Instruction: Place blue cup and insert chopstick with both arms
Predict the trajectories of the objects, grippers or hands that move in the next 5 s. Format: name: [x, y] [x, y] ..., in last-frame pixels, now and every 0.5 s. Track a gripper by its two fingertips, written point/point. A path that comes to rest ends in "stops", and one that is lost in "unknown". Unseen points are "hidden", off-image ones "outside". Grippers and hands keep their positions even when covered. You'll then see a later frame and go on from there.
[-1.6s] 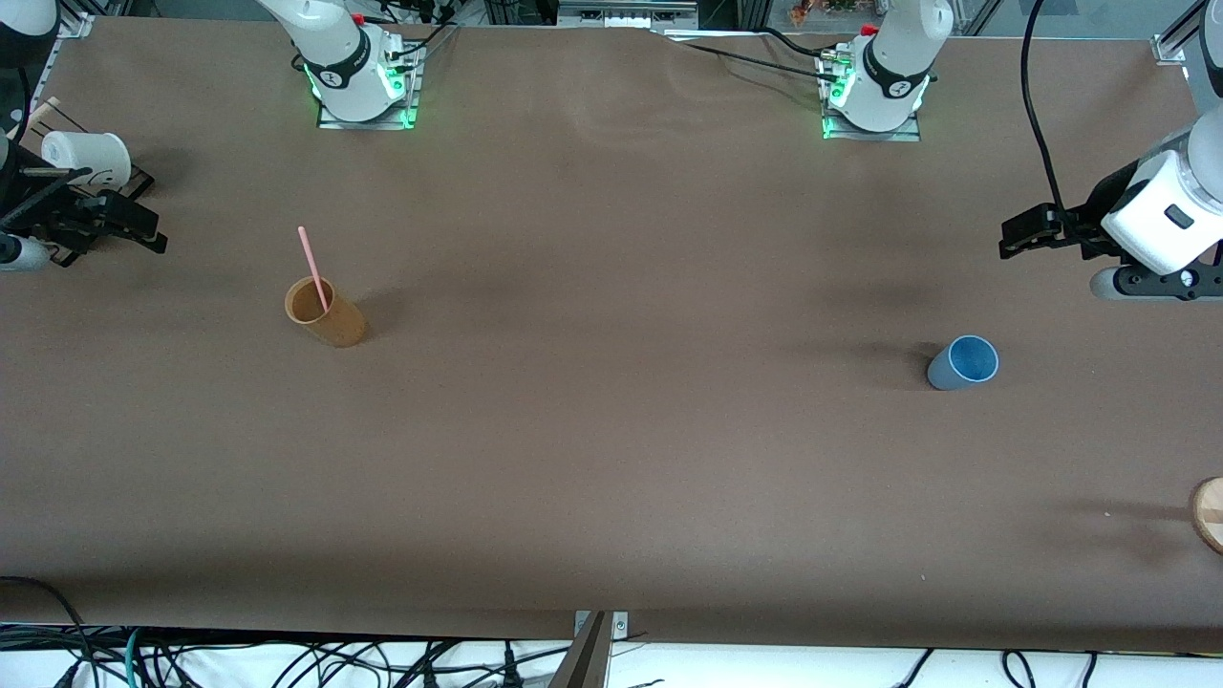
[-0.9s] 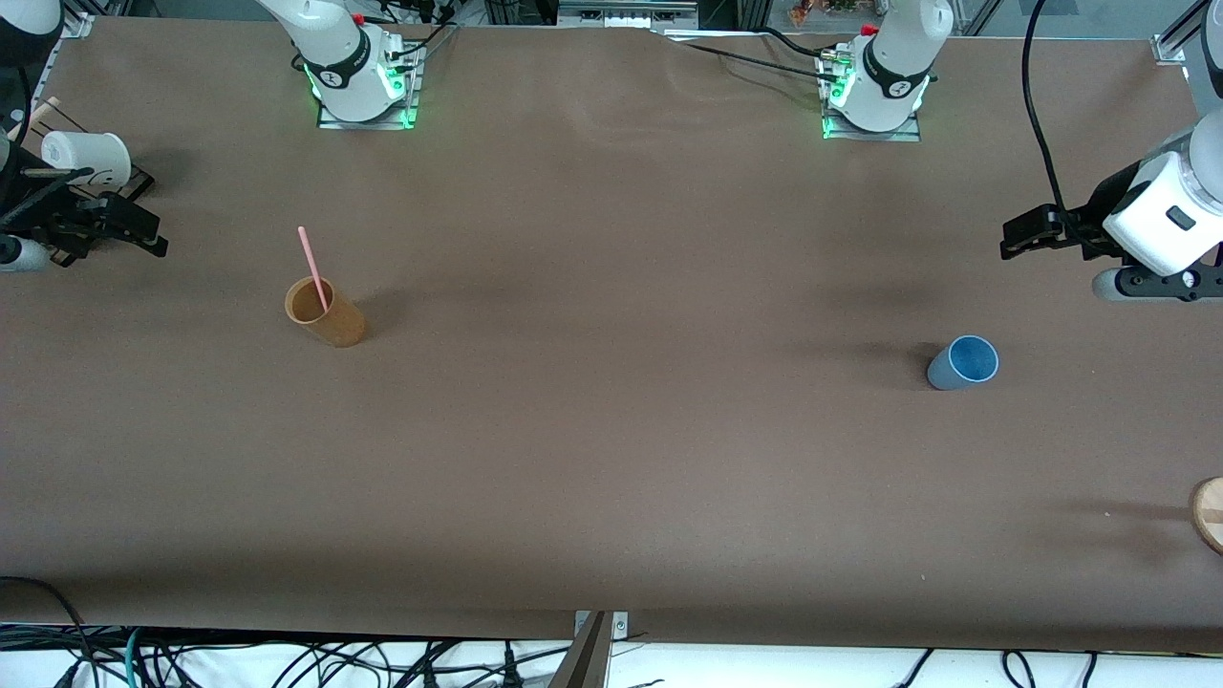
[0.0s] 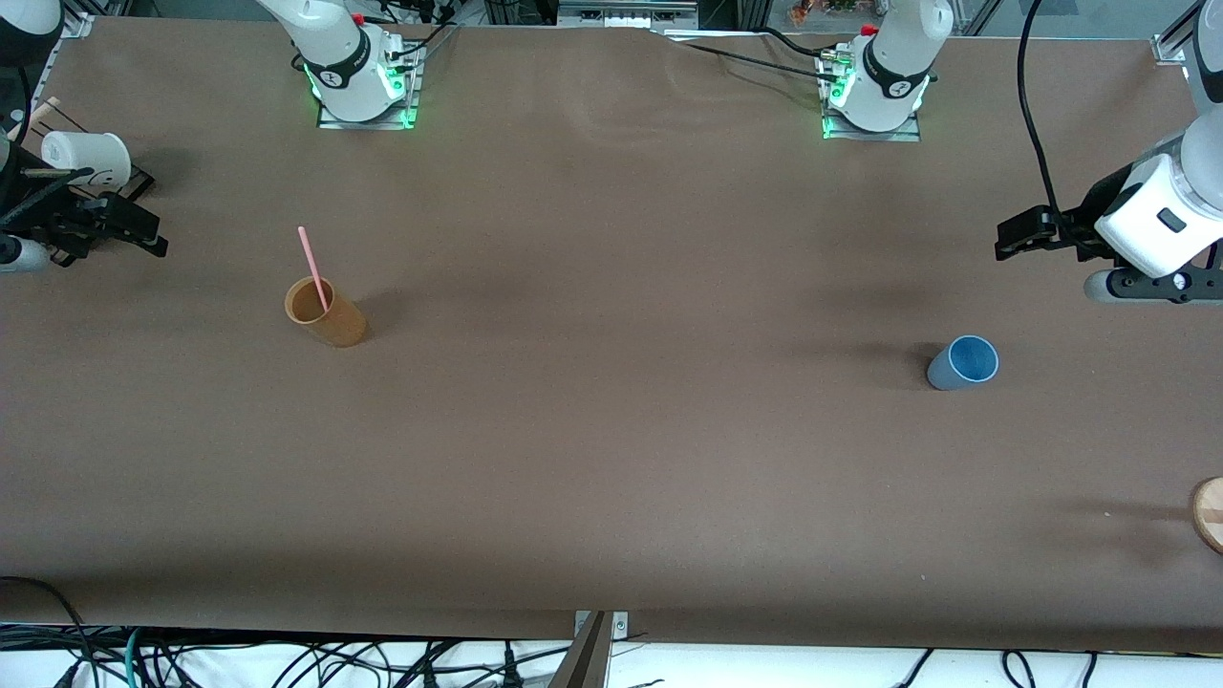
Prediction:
robot's left gripper: [999, 251]/[1075, 253] [1005, 250]/[1082, 251] [994, 249]/[1072, 251] [994, 249]/[1071, 251] [994, 249]/[1071, 251] [984, 256]/[1059, 259] [1027, 308]/[1099, 317] [1010, 342]/[1069, 349] [992, 351]/[1048, 358] [978, 365]/[1033, 374] [965, 359]/[1018, 368]

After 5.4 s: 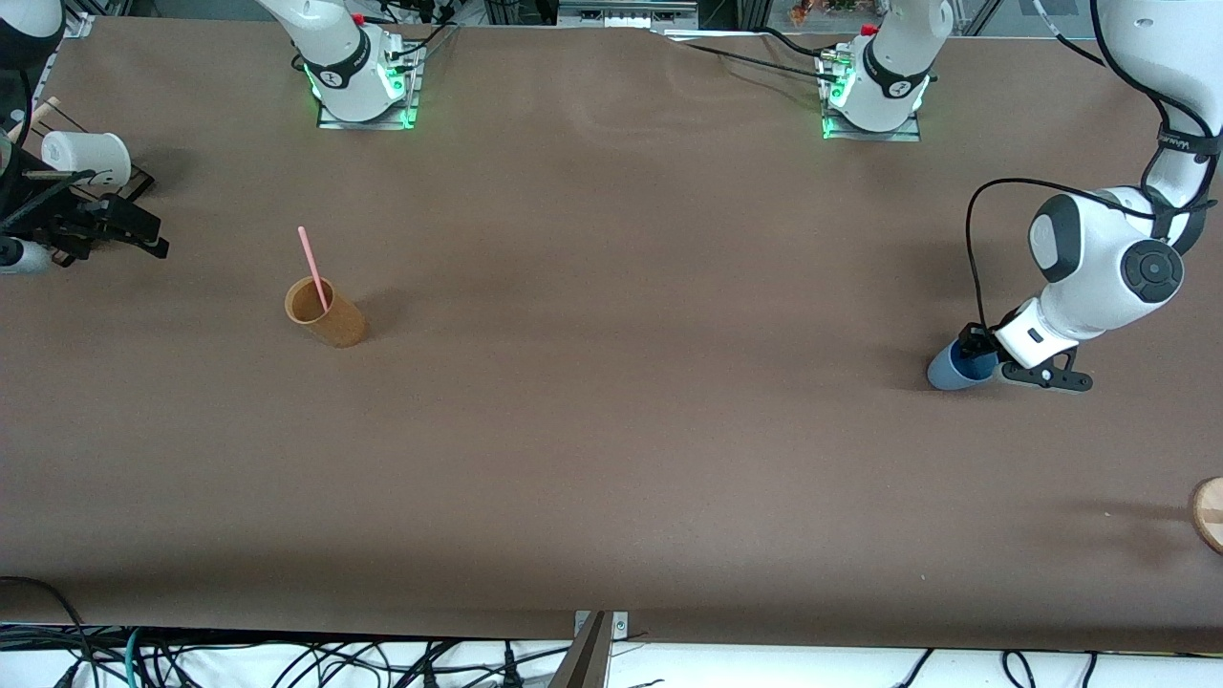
blue cup: [963, 363] [953, 349] [904, 357] [705, 334] hidden hidden hidden [579, 315] stops
pink chopstick: [317, 279] [317, 279] [317, 279] [317, 279] [317, 279] [317, 279] [317, 279] [317, 279] [317, 279] [315, 273] [320, 247]
robot's left gripper: [964, 353]/[1000, 358] [982, 350]/[985, 350] [934, 362]/[938, 362] [719, 332]/[722, 332] [608, 309]/[611, 309] [595, 313]/[598, 313] [582, 326]/[603, 323] [600, 340]/[660, 345] [734, 340]/[802, 349] [934, 314]/[1008, 318] [1041, 293]/[1115, 300]
robot's right gripper: [91, 253]/[163, 252] [91, 253]/[163, 252] [88, 253]/[160, 252] [88, 253]/[160, 252] [89, 254]/[161, 253] [152, 255]/[219, 251] [236, 273]/[294, 275] [285, 265]/[326, 266] [306, 264]/[316, 264] [309, 258]/[314, 258] [297, 221]/[303, 221]

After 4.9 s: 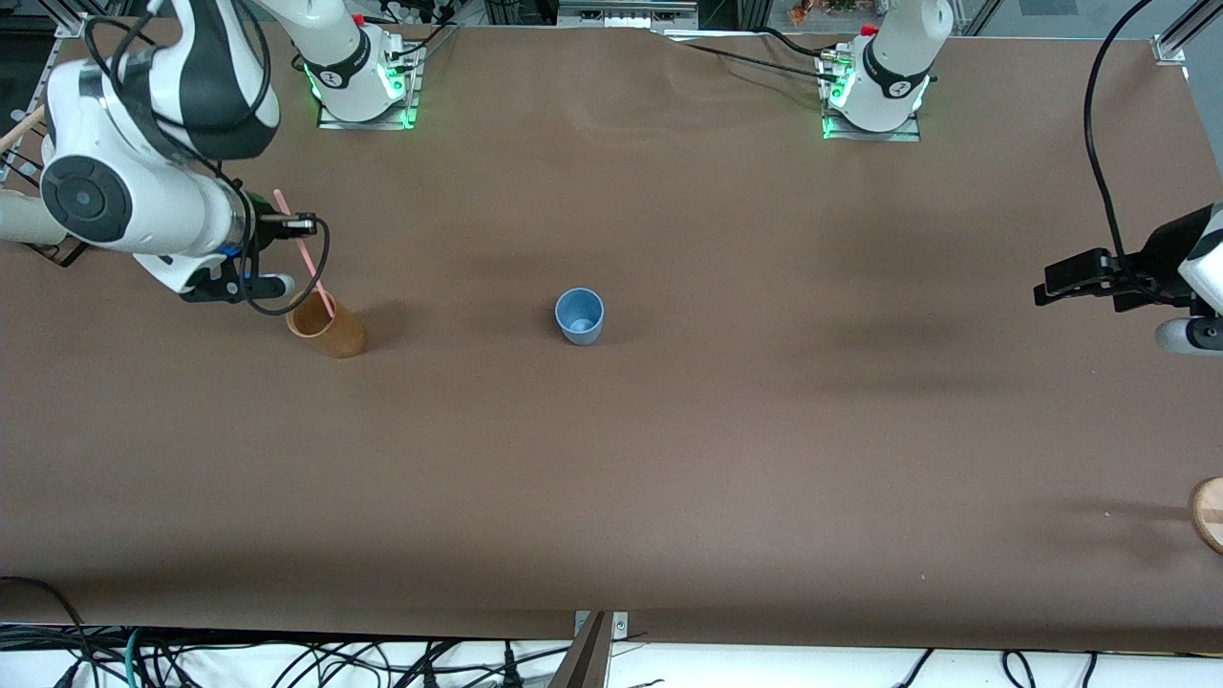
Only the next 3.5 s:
pink chopstick: [306, 254] [402, 204] [520, 239] [561, 267] [567, 280] stops
robot's left gripper: [1038, 296]/[1112, 302] [1041, 258]/[1116, 266] [1028, 250]/[1101, 258] [1025, 250]/[1098, 260] stops
robot's right gripper: [295, 229]/[300, 229] [394, 177]/[400, 178] [529, 217]/[534, 219] [557, 250]/[562, 252] [564, 255]/[568, 256] [547, 267]/[575, 278] [428, 296]/[487, 306] [266, 311]/[334, 319]

